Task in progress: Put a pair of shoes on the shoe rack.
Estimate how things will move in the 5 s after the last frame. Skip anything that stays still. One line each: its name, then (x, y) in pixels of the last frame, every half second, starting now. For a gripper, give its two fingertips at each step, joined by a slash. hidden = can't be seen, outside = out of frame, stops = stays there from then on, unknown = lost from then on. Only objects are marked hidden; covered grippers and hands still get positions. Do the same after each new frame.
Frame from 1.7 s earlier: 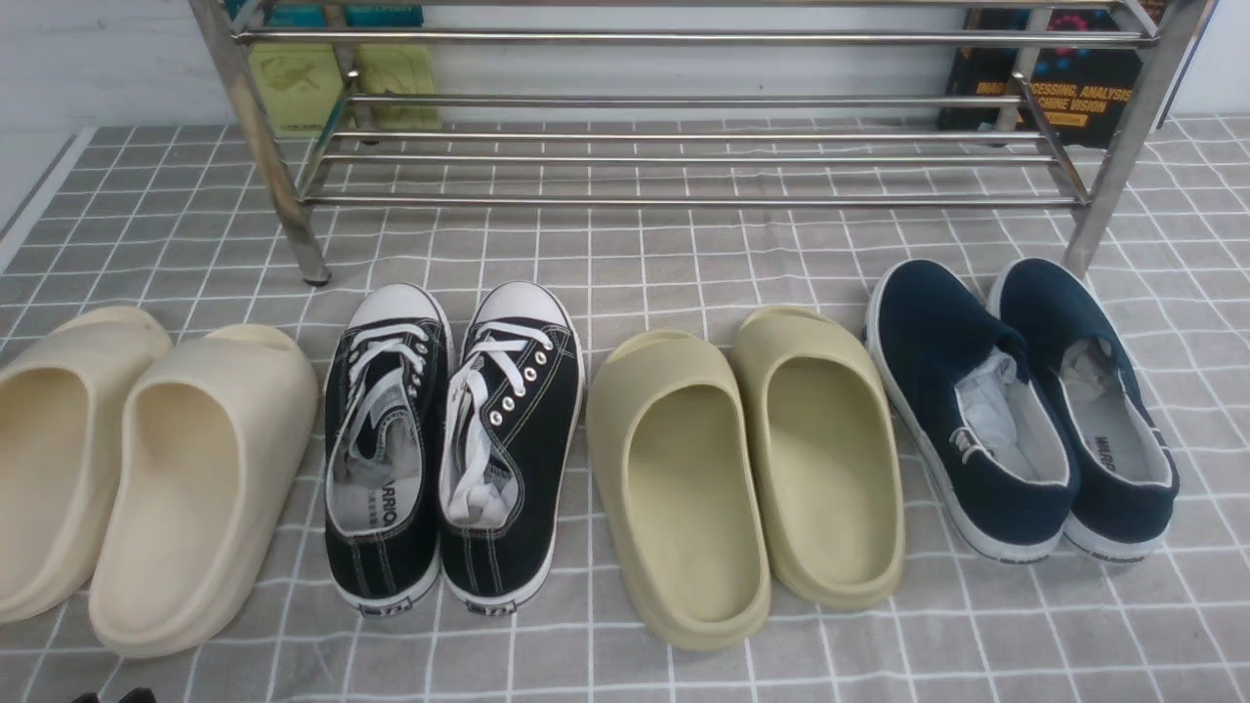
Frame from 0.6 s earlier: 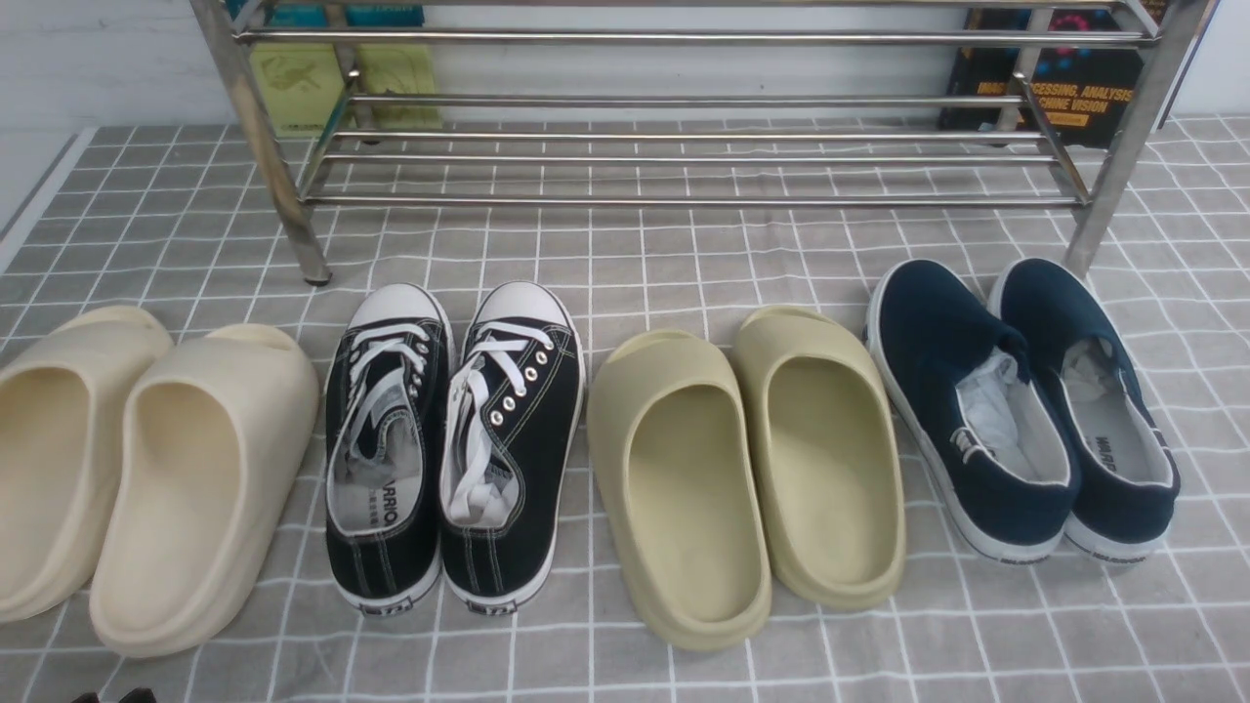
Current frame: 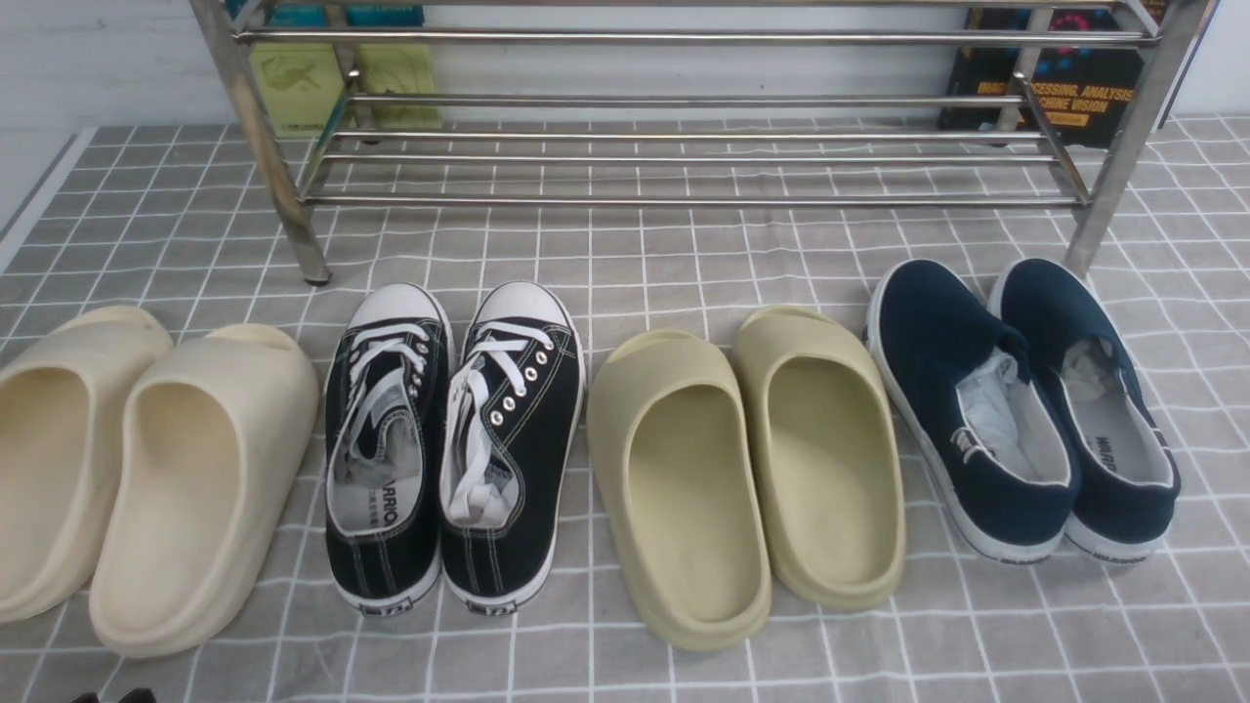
navy slip-on shoe: (971, 408) (971, 408) (971, 408) (971, 408) (984, 361) (962, 269) (916, 159) (894, 140) (883, 141) stops
robot's right gripper: outside outside outside (1012, 404)/(1068, 387) (947, 467)/(957, 463) (937, 302)/(944, 300) (873, 185)/(878, 184) (856, 170)/(907, 151) (973, 185)/(1058, 172) (1076, 410)/(1165, 400) (1095, 432)/(1103, 431)

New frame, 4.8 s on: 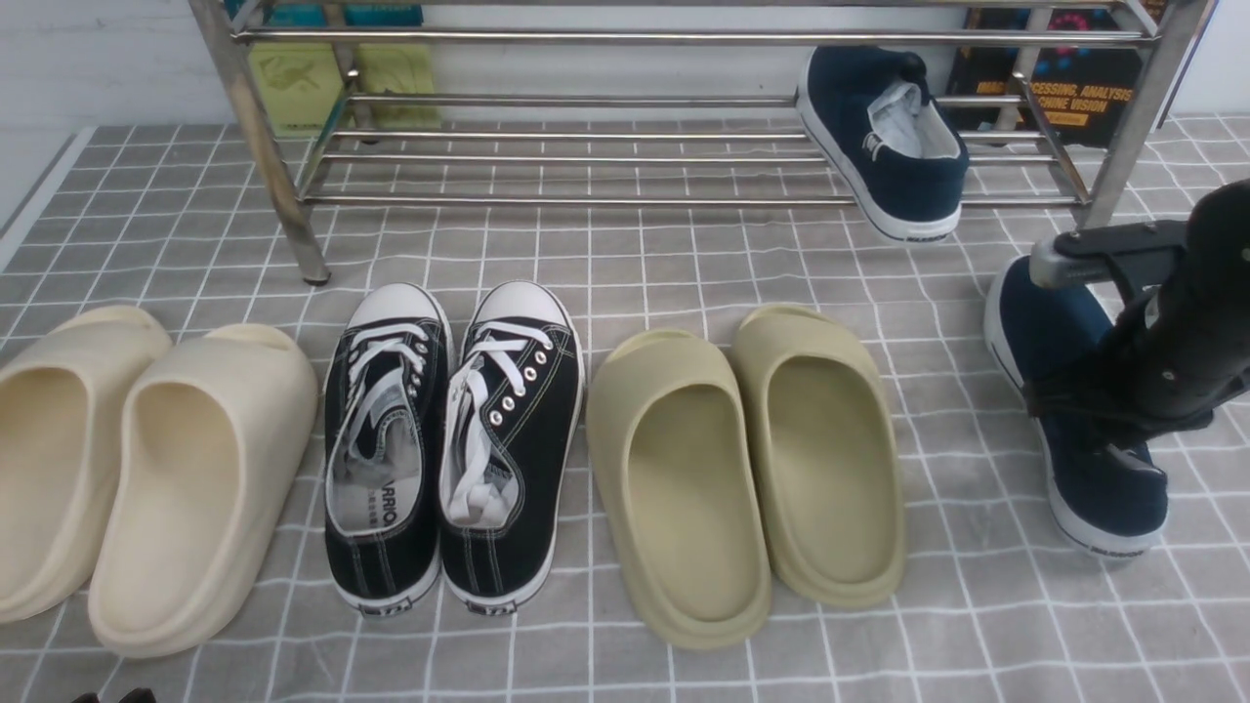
navy slip-on shoe: (883, 141) (883, 141) (883, 141) (887, 141) (893, 128) (875, 124) (842, 129) stops
navy slip-on shoe: (1078, 402) (1075, 405) (1071, 408) (1076, 410) (1087, 342) (1081, 303) (1066, 271) (1047, 199) (990, 150) (979, 143) (976, 144)
robot's right gripper: (1078, 437)/(1117, 433) (1112, 381)/(1121, 380) (1019, 375)/(1112, 370) (1041, 436)/(1046, 435) (1073, 328)/(1077, 327) (1009, 322)/(1013, 321) (1070, 318)/(1074, 316) (1003, 206)/(1007, 205) (959, 160)/(969, 159) (1017, 63)/(1114, 43) outside

